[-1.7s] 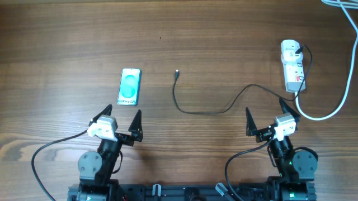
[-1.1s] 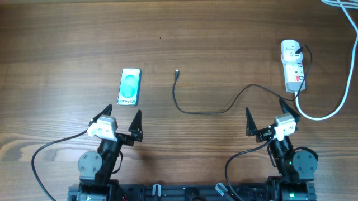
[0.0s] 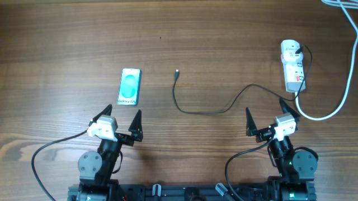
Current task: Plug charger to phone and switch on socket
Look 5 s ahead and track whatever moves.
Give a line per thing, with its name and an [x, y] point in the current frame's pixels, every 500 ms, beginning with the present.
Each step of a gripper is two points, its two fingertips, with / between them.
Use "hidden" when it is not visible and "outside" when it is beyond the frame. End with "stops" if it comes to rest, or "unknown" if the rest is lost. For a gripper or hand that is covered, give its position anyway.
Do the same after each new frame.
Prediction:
robot's left gripper: [112, 105]/[139, 111] [112, 105]/[139, 111] [112, 105]/[139, 111] [112, 105]/[139, 111] [111, 105]/[139, 110] [111, 105]/[139, 110] [109, 100]/[138, 105] [107, 93]/[136, 97] [105, 92]/[135, 97] [108, 85]/[137, 88] [111, 74]/[140, 74]
robot's right gripper: [248, 108]/[278, 99] [248, 108]/[278, 99] [248, 108]/[278, 99] [245, 109]/[276, 98] [248, 101]/[280, 90] [247, 101]/[278, 89] [248, 101]/[280, 88] [249, 101]/[281, 88] [250, 99]/[283, 86] [254, 95]/[288, 81] [252, 95]/[284, 81]

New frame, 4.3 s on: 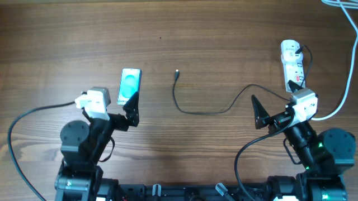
robot's left gripper: [107, 89]/[137, 93] [110, 79]/[140, 81] [109, 60]/[139, 58] [110, 63]/[138, 62] [115, 78]/[140, 77] [119, 86]/[142, 85] [120, 84]/[142, 84] [122, 85]/[141, 85] [124, 90]/[140, 86] stops
robot's right gripper: [253, 96]/[287, 82] [252, 97]/[286, 83] [251, 81]/[281, 71] [246, 75]/[273, 71] [246, 78]/[271, 75] stops

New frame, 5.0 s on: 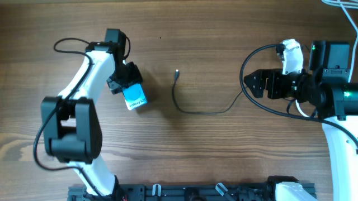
blue-screen Galaxy phone: [131, 90] [138, 80] [144, 71] [148, 63] [145, 60] [143, 58] [144, 57] [140, 58] [129, 71] [116, 87] [121, 86]
robot's left gripper: [124, 90]/[139, 83] [129, 80]/[144, 70] [153, 75]/[159, 59] [145, 68]/[143, 47] [143, 67]/[140, 46] [143, 67]/[141, 46] [144, 67]/[141, 44] [142, 64]/[139, 43] [124, 79]/[125, 60] [110, 96]/[115, 78] [118, 95]/[122, 76]
robot's right gripper: [245, 79]/[271, 77] [245, 76]/[271, 76] [245, 76]/[271, 76] [245, 75]/[271, 77] [245, 75]/[271, 77] [245, 75]/[271, 77] [245, 75]/[271, 77] [245, 75]/[271, 77] [243, 74]/[268, 77] [218, 76]/[239, 78] [167, 76]/[183, 76]

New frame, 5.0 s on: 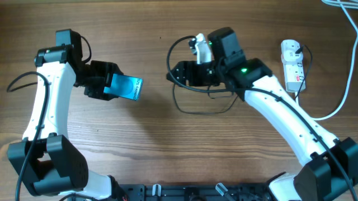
blue-screen Galaxy phone: [121, 86] [130, 83] [137, 81] [141, 80] [148, 76] [161, 66] [168, 59] [175, 52] [182, 46] [179, 45] [176, 44]
robot's left gripper: [118, 95]/[122, 76] [129, 91]/[134, 72] [135, 89]/[139, 70] [138, 88]/[141, 69] [138, 93]/[143, 64] [140, 78]/[149, 53] [150, 52]/[152, 33] [152, 51]/[151, 29] [165, 53]/[168, 33] [176, 43]/[179, 32] [176, 39]/[176, 39]
robot's right gripper: [167, 76]/[183, 76] [151, 79]/[167, 81] [142, 82]/[153, 83] [142, 81]/[146, 82] [144, 82]/[145, 82] [162, 65]/[163, 66] [159, 36]/[160, 36] [195, 34]/[195, 35] [184, 50]/[184, 50] [177, 50]/[177, 50] [176, 47]/[176, 48]

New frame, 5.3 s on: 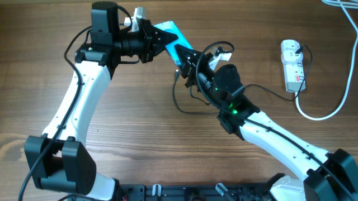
blue-screen Galaxy phone: [175, 44] [159, 53] [135, 63] [122, 65] stops
black charger cable: [238, 96] [238, 96] [238, 96] [238, 96] [238, 96] [238, 96] [240, 97] [246, 102] stops
robot's left gripper: [176, 39]/[176, 39] [163, 53]/[163, 53] [127, 62]/[128, 62] [122, 60]/[122, 60] stops
robot's right gripper: [176, 47]/[176, 48] [174, 52]/[176, 62] [185, 80]/[200, 86] [184, 64]/[200, 66] [174, 65]/[184, 65] [174, 72]/[182, 71] [175, 74]/[178, 74] [190, 82]/[190, 82] [194, 91]/[196, 91] [191, 97]/[198, 97] [190, 94]/[191, 94]

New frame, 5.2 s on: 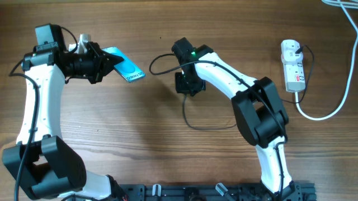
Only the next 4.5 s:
blue-screen Galaxy phone: [123, 64] [132, 63] [143, 63] [154, 65] [159, 66] [159, 66] [159, 66] [159, 66] [160, 66] [162, 67]
black charger cable: [246, 104] [239, 104] [233, 107] [230, 111] stops
robot's left gripper: [122, 60]/[122, 60] [128, 56]/[128, 56] [143, 55]/[143, 55] [154, 57]/[154, 57] [162, 60]/[162, 60] [162, 60]/[162, 60] [162, 60]/[162, 60] [162, 60]/[162, 60] [162, 60]/[162, 60] [167, 62]/[167, 62]
robot's right gripper: [185, 91]/[185, 91] [178, 79]/[178, 79] [179, 99]/[179, 99] [172, 110]/[172, 110] [171, 109]/[171, 109] [166, 109]/[166, 109] [166, 109]/[166, 109] [167, 108]/[167, 108] stops

